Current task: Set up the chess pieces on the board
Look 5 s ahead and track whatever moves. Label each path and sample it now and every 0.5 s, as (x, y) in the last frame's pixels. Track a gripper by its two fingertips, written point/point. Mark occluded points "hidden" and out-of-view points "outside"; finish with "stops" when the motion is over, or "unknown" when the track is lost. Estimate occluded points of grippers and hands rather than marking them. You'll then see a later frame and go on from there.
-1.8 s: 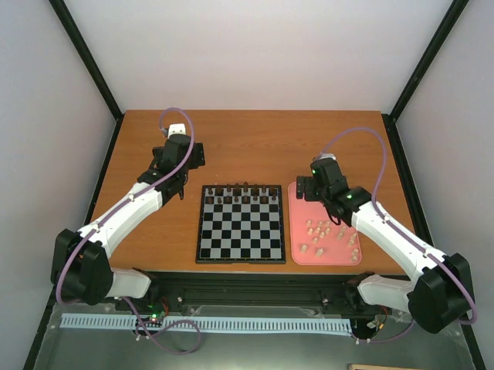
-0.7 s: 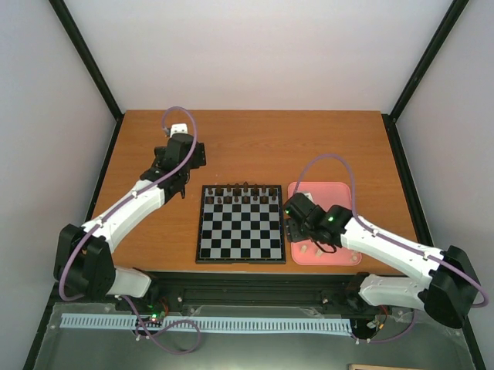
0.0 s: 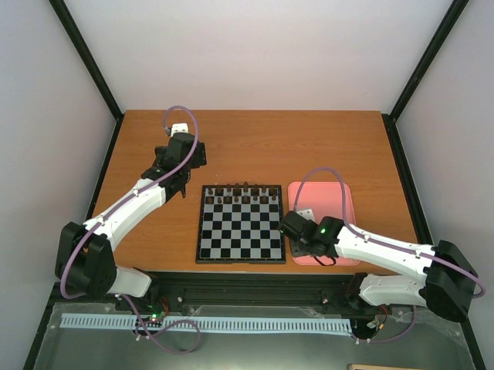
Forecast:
robot's right gripper: (296, 243)/(310, 240) (299, 246)/(310, 244) (302, 247)/(308, 246) (299, 236)/(302, 236) (248, 241)/(250, 239) (224, 249)/(226, 247) (227, 251)/(229, 250) (234, 251)/(236, 250) stops

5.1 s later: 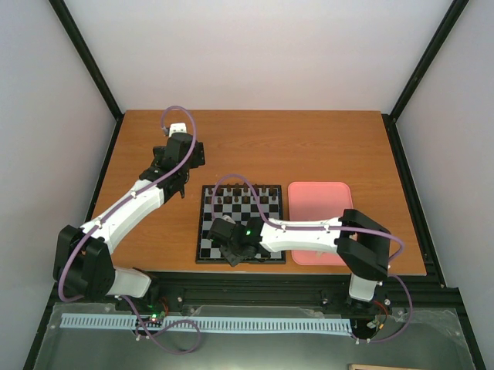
robot's right gripper: (234, 250)/(236, 248) (231, 251)/(236, 247) (232, 247)/(245, 237) (292, 233)/(311, 230) (315, 249)/(331, 250) (315, 247)/(324, 248) (317, 248)/(321, 249) (289, 230)/(292, 229) (246, 244)/(249, 242) (240, 250)/(243, 248) (242, 249)/(245, 247)

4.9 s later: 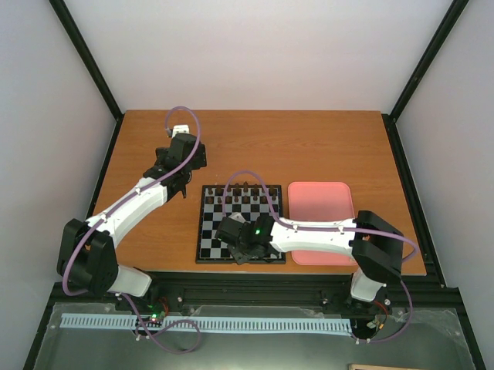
robot's right gripper: (241, 249)/(244, 247) (243, 249)/(246, 248) (242, 249)/(245, 247) (241, 250)/(247, 247) (241, 248)/(250, 243) (251, 236)/(267, 229) (302, 220)/(315, 219) (305, 215)/(313, 215) (306, 217)/(313, 217) stops

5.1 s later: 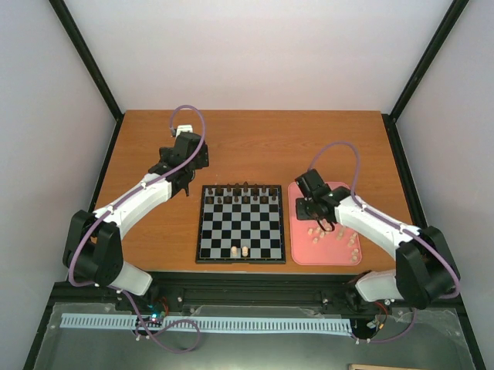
robot's left gripper: (171, 151)/(200, 149) (166, 146)/(196, 144) (156, 145)/(188, 140) (153, 144)/(185, 139) (153, 146)/(185, 141) (153, 146)/(185, 141) (153, 146)/(185, 141) (154, 146)/(186, 141) (154, 146)/(186, 141) (158, 148)/(189, 144) (160, 150)/(190, 146)
robot's right gripper: (306, 210)/(308, 210) (239, 217)/(240, 216) (203, 237)/(204, 236) (203, 240)/(205, 238) (204, 241)/(205, 240) (203, 241)/(205, 240) (203, 241)/(205, 239) (200, 243)/(206, 237) (218, 225)/(231, 215) (290, 217)/(303, 213) (303, 225)/(314, 224)

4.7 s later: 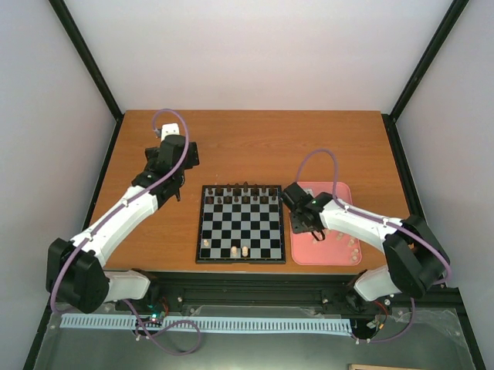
robot's right gripper: (301, 223)/(314, 221) (305, 226)/(315, 225) (307, 227)/(314, 226) (310, 226)/(312, 226) (255, 207)/(256, 207) (213, 234)/(214, 233) (214, 239)/(215, 238) (215, 239)/(216, 238) (213, 238)/(214, 237) (211, 239)/(215, 235) (211, 237)/(218, 231)

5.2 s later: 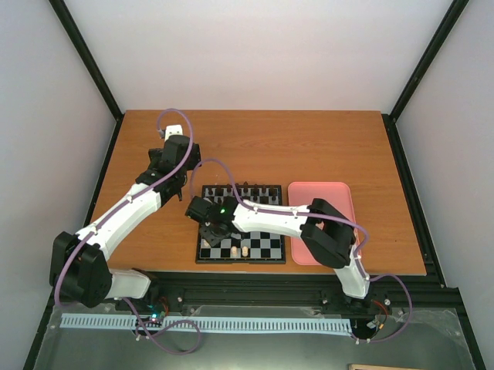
robot's right gripper: (212, 235)/(220, 229) (240, 216)/(251, 211) (309, 215)/(321, 215) (316, 217)/(328, 217) (318, 219)/(326, 219) (319, 220)/(323, 220) (314, 208)/(316, 208) (259, 209)/(261, 208) (229, 231)/(231, 229) (225, 237)/(227, 235) (224, 237)/(226, 235)

